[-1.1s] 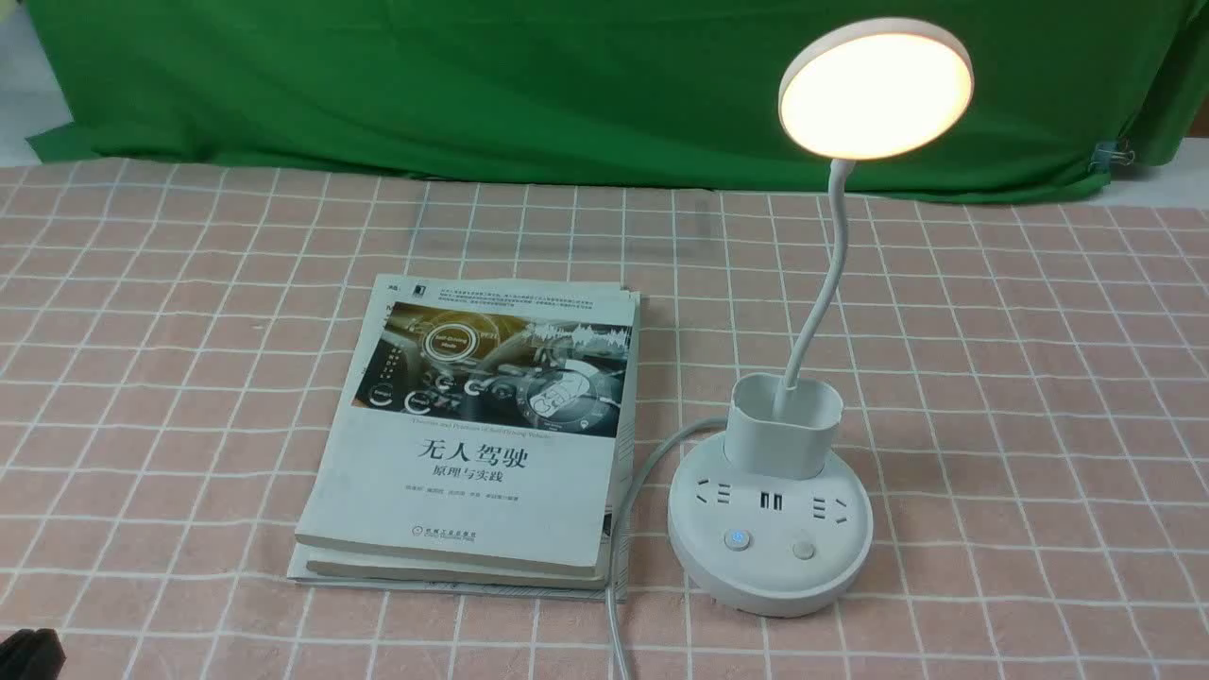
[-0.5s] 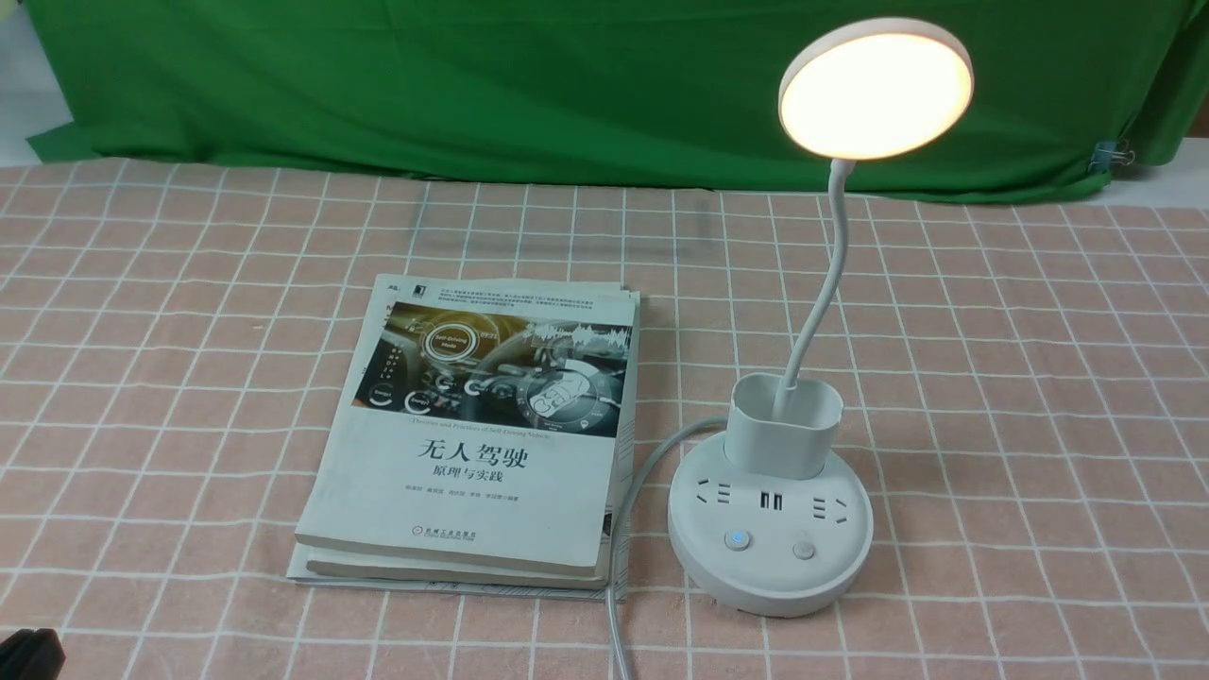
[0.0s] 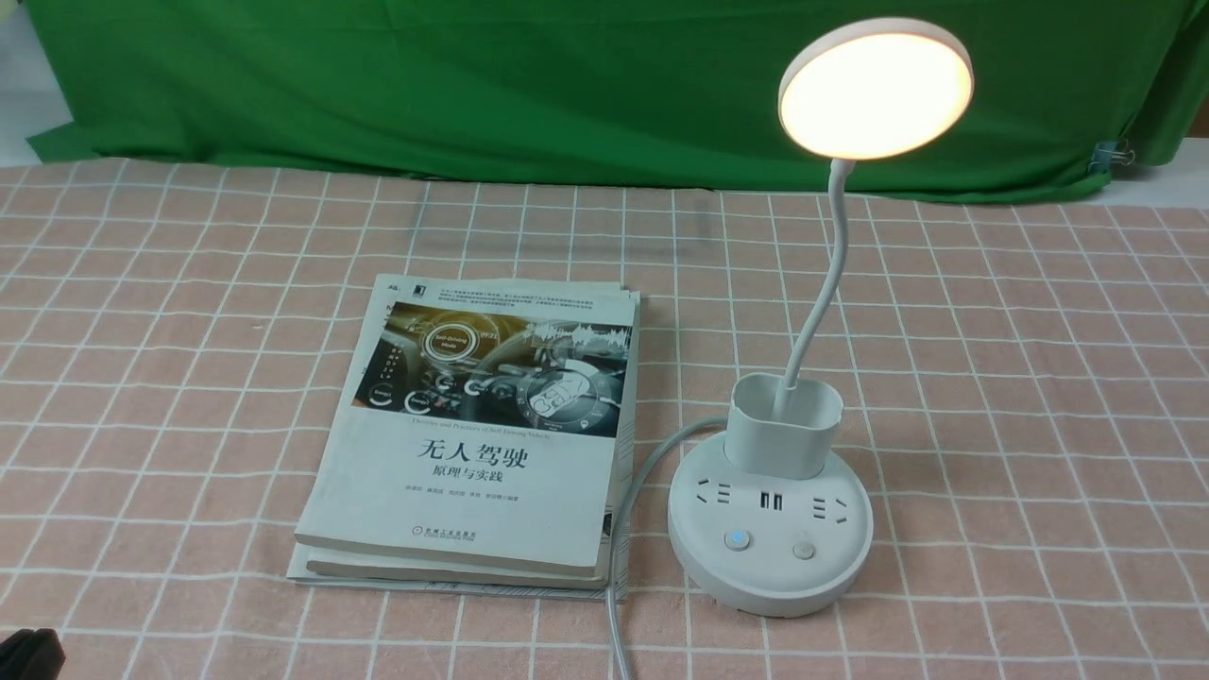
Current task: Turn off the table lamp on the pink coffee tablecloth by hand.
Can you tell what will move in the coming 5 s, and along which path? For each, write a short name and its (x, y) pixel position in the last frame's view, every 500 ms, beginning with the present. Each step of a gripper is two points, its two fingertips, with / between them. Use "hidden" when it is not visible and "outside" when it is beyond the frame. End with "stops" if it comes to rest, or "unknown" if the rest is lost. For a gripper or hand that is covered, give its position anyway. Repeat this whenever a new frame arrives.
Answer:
robot's right gripper: outside outside outside outside (962, 532)/(969, 531) (754, 482)/(760, 480) (752, 488)/(758, 486) (756, 472)/(762, 471) (751, 490)/(757, 488) (758, 461)/(764, 459) (757, 475)/(763, 473)

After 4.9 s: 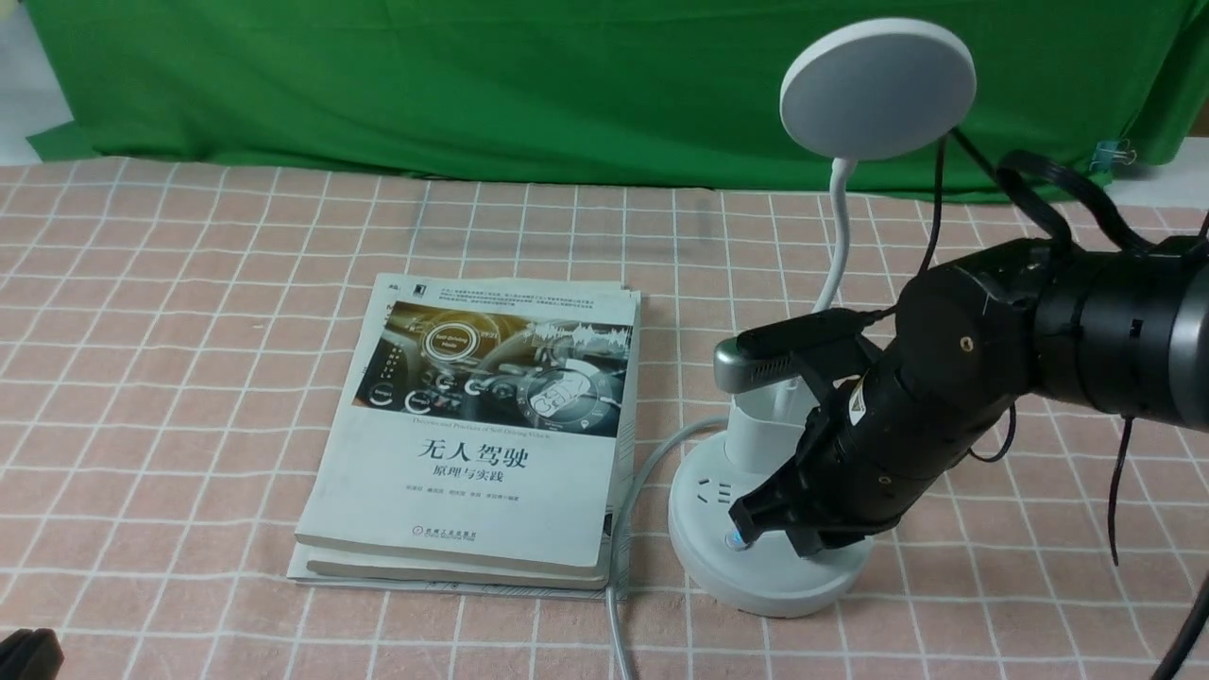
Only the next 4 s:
robot's right gripper: (754, 484)/(760, 482) (866, 462)/(874, 459) (912, 372)/(922, 368) outside outside outside outside stops

